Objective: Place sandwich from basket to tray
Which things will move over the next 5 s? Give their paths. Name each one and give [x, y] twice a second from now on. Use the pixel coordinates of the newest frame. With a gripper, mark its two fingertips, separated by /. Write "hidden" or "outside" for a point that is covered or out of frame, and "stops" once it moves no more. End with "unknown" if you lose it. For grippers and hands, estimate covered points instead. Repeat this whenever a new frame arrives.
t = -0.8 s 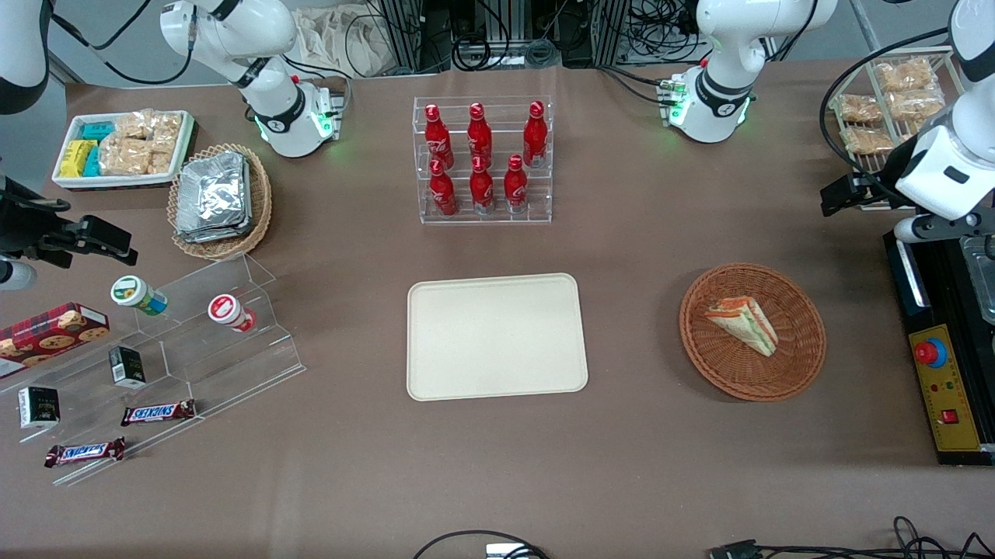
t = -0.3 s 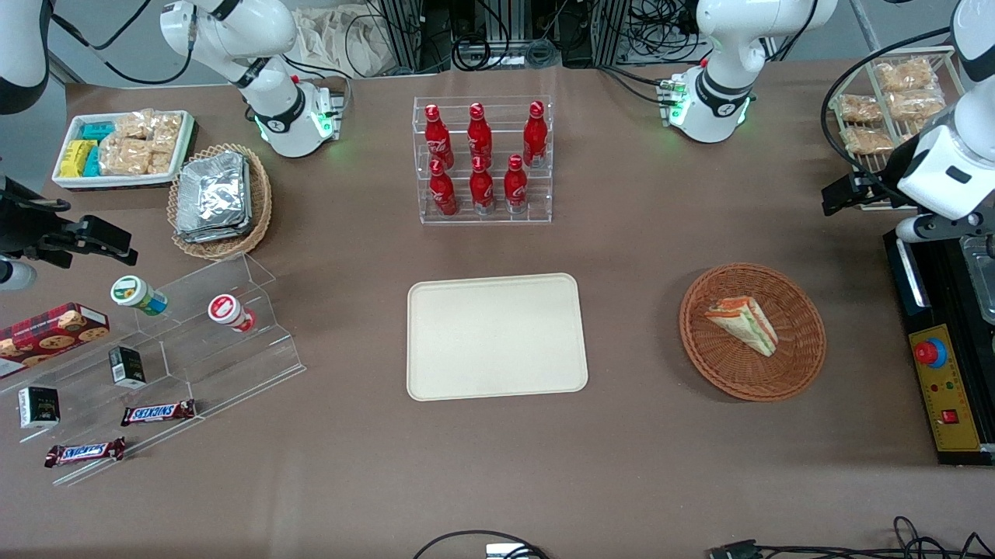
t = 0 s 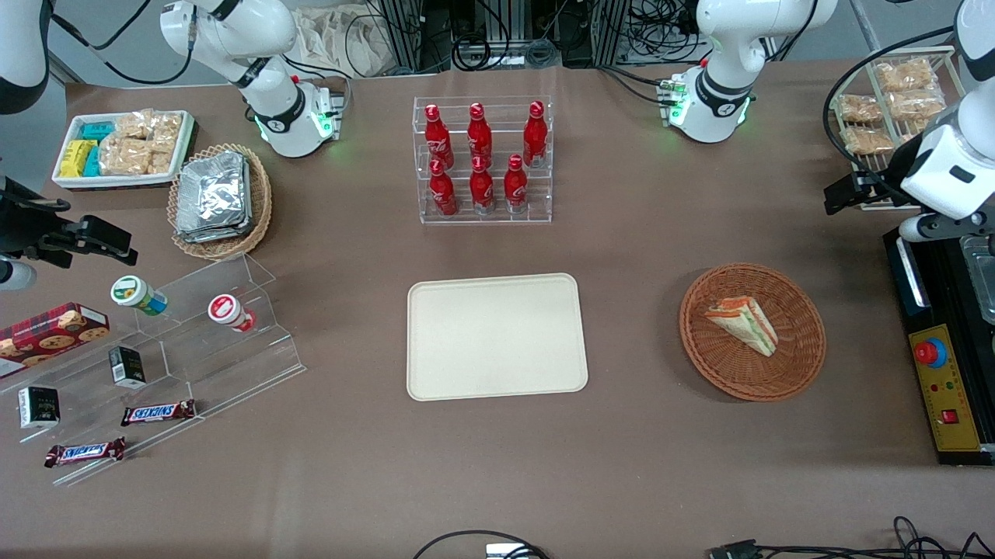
triangular sandwich: [745, 323] [745, 323] [745, 323] [745, 323] [745, 323] [745, 323] [742, 322] [728, 316] [694, 323] hidden hidden
gripper: [830, 209]/[891, 200] [829, 223]/[883, 207] [800, 283]/[845, 259] [775, 323]/[812, 297] [750, 338]/[780, 310] [740, 333]/[767, 305] [738, 324]/[749, 313] [730, 315]/[736, 310] [695, 316]/[702, 315] [647, 313]/[654, 313] [592, 307]/[599, 307]

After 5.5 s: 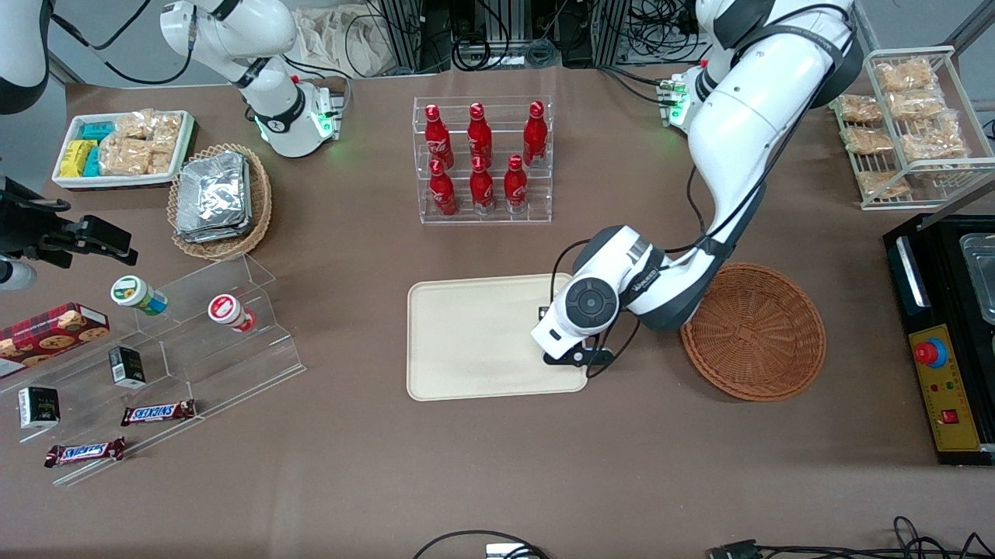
gripper: [567, 317]/[574, 317] [553, 316]/[560, 316] [549, 325]/[580, 325] [616, 339]/[665, 334] [749, 288]/[812, 284] [822, 234]/[891, 229] [815, 232]/[883, 227] [815, 227]/[884, 222] [824, 222]/[891, 214] [818, 214]/[882, 205] [816, 218]/[880, 210]

